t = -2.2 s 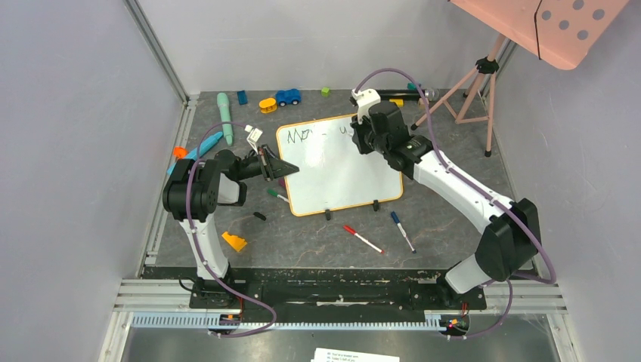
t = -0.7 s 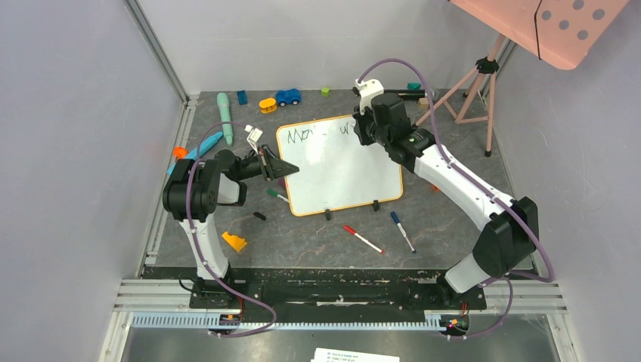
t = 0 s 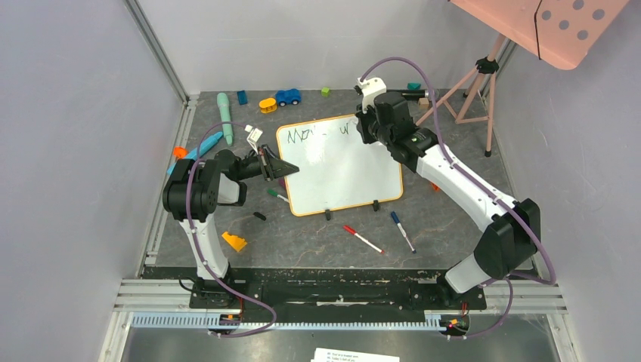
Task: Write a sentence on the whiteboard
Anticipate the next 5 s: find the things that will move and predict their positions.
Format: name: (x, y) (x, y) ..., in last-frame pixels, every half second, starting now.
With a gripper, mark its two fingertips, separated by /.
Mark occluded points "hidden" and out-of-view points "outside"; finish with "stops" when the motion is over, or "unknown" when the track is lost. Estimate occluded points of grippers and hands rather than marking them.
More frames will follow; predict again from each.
black marker: (361, 122) (361, 122) (361, 122) (361, 122) (364, 126) (363, 128) (362, 129) (365, 136) (365, 135) (367, 131) (369, 127)
robot's right gripper: (361, 125)/(362, 124) (361, 125)/(362, 125) (361, 125)/(362, 124) (361, 126)/(362, 125) (364, 127)/(365, 127) (363, 129)/(364, 128) (361, 131)/(362, 131) (364, 140)/(365, 139) (365, 136)/(366, 136) (371, 129)/(372, 128) (367, 129)/(368, 128)

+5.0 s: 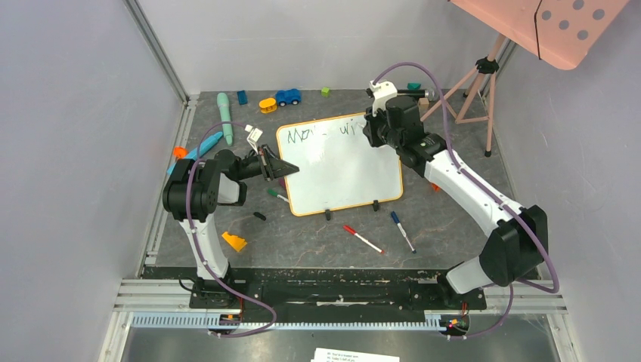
robot's right gripper: (367, 129)/(368, 128) (370, 129)/(372, 129) (374, 128)/(375, 128) (374, 123)/(376, 122) (370, 125)/(371, 125) (372, 132)/(373, 132) (373, 135)/(374, 135) (375, 136)/(377, 136) (378, 132)/(379, 131) (381, 120)/(382, 120) (378, 121)/(379, 121)

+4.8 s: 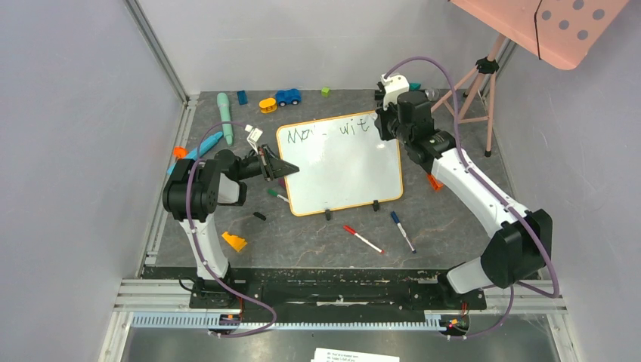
black marker: (380, 121) (380, 127) (382, 136) (381, 135) (380, 129) (383, 128) (386, 131) (387, 130) (386, 134) (378, 137) (369, 139)
robot's right gripper: (379, 121)/(380, 120) (378, 122)/(379, 121) (381, 138)/(382, 137) (380, 138)/(382, 138) (379, 129)/(380, 128) (382, 127)/(383, 127) (386, 131)/(388, 130) (387, 136)/(388, 136) (382, 131)/(384, 131) (372, 138)/(373, 138) (358, 141)/(359, 140)

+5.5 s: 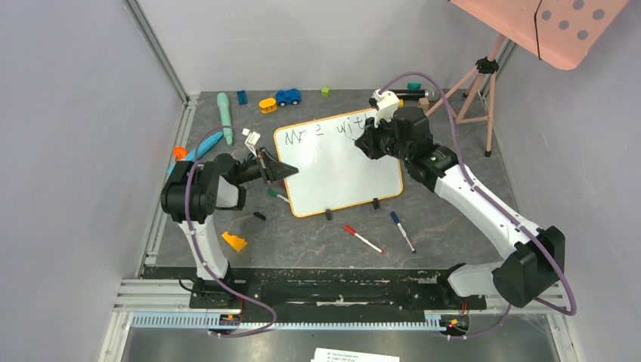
black marker: (361, 142) (359, 141) (345, 142) (331, 145) (329, 156) (328, 158) (325, 157) (321, 162) (314, 165) stops
robot's right gripper: (358, 141)/(359, 140) (357, 140)/(358, 139) (344, 140)/(345, 140) (327, 146)/(329, 146) (328, 163)/(329, 162) (328, 158)/(329, 157) (324, 157)/(325, 156) (321, 165)/(322, 164) stops

